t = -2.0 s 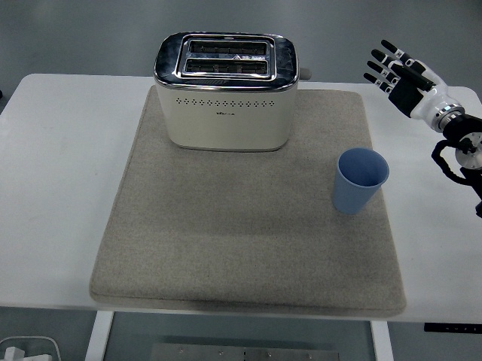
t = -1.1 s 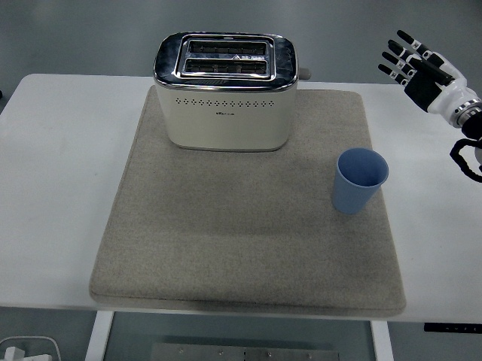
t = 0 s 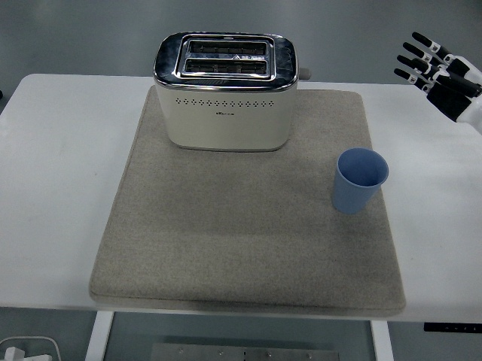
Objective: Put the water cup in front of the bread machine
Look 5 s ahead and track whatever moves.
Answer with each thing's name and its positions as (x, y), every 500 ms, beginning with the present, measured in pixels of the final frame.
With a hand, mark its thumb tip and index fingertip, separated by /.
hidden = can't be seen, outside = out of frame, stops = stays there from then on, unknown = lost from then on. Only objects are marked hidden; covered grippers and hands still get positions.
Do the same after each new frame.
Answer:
blue plastic cup: (359, 180) (359, 180) (359, 180) (359, 180) (359, 180) (359, 180) (359, 181) (355, 182) (352, 183) (347, 181) (318, 176)
black and white robot hand: (438, 78)/(413, 35) (454, 94)/(458, 57) (457, 127)/(459, 83) (432, 175)/(428, 128) (403, 183)/(397, 136) (378, 198)/(371, 150) (363, 196)/(354, 147) (355, 193)/(345, 144) (348, 195)/(337, 146) (343, 192)/(329, 146) (315, 187)/(297, 141)

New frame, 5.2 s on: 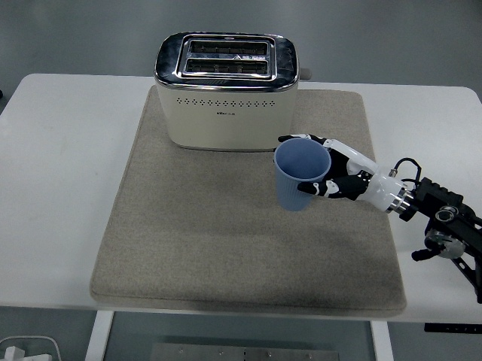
blue plastic cup: (300, 173) (258, 172) (225, 171) (219, 166) (219, 163) (219, 169) (218, 174) (218, 177) (223, 179) stops
black and white robot hand: (298, 187)/(279, 138) (254, 188)/(236, 139) (218, 188)/(205, 139) (209, 180)/(202, 134) (207, 176)/(205, 129) (206, 179)/(206, 128) (206, 180)/(204, 128) (207, 181)/(203, 127) (220, 176)/(214, 123) (248, 166)/(240, 115) (283, 162)/(274, 112)

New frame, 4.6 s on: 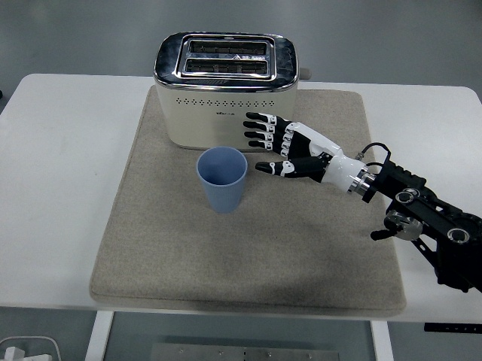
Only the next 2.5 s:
black and white robot hand: (256, 165)/(247, 114) (291, 162)/(282, 111) (316, 136)/(316, 97) (339, 110)/(337, 78) (358, 87)/(347, 57) (365, 73)/(358, 46)

